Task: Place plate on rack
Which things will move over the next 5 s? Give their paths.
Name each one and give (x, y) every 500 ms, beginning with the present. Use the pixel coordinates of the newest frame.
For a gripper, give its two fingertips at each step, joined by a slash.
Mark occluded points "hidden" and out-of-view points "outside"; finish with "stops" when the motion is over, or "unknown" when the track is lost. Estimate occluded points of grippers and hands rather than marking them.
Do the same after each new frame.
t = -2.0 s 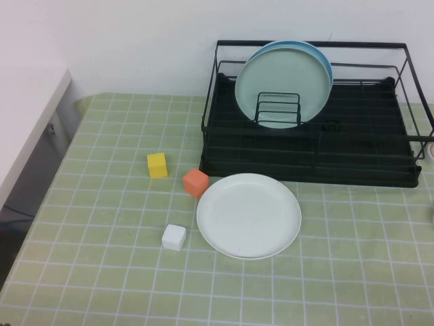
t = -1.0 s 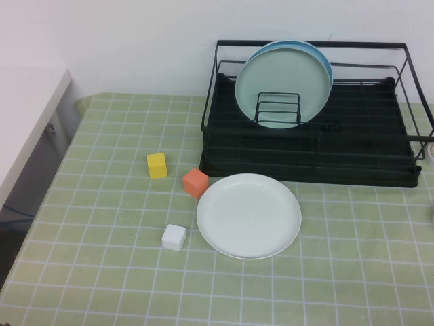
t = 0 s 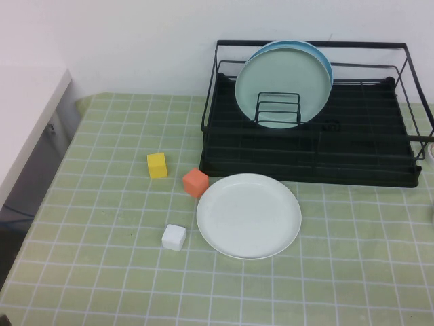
robot's left gripper: outside outside outside (14, 207)/(14, 207) (122, 179)/(122, 179) (185, 197)/(185, 197) (185, 185)/(185, 185) (134, 143)/(134, 143) (75, 187)/(75, 187) (73, 206)/(73, 206) (77, 209)/(77, 209)
robot's right gripper: outside outside outside outside outside outside (400, 247)/(400, 247) (305, 216)/(315, 217) (284, 216)/(301, 220) (285, 226)/(300, 230) (286, 225)/(298, 229)

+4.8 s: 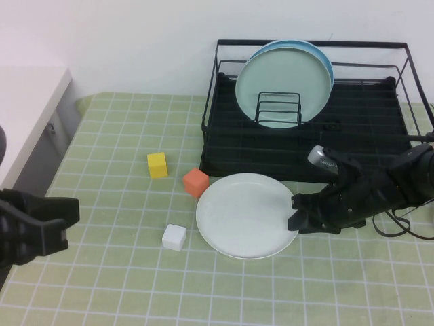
white plate: (248, 216) (244, 215) (240, 214) (235, 220) (229, 198) (210, 173) (200, 156) (212, 127) (225, 99) (237, 70) (247, 72)
robot's left gripper: (76, 209)/(76, 209) (77, 214)/(77, 214) (82, 219)/(82, 219) (86, 227)/(86, 227) (91, 208)/(111, 204) (143, 187)/(173, 174) (152, 144)/(159, 144) (165, 93)/(170, 99) (203, 79)/(206, 86) (218, 37)/(221, 43) (232, 31)/(235, 36)
robot's right gripper: (288, 226)/(297, 228) (280, 219)/(295, 224) (275, 221)/(289, 225) (277, 226)/(278, 226) (277, 186)/(278, 186) (266, 145)/(267, 145) (259, 136)/(261, 135) (290, 70)/(311, 48) outside outside outside

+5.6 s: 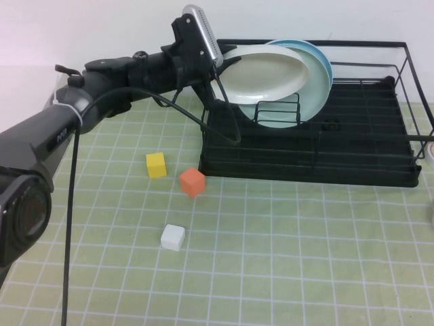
white plate: (258, 74) (270, 83) (282, 93) (286, 96) stops
robot's left gripper: (248, 45)/(251, 50) (246, 37)/(253, 54) outside outside outside outside outside outside outside outside outside

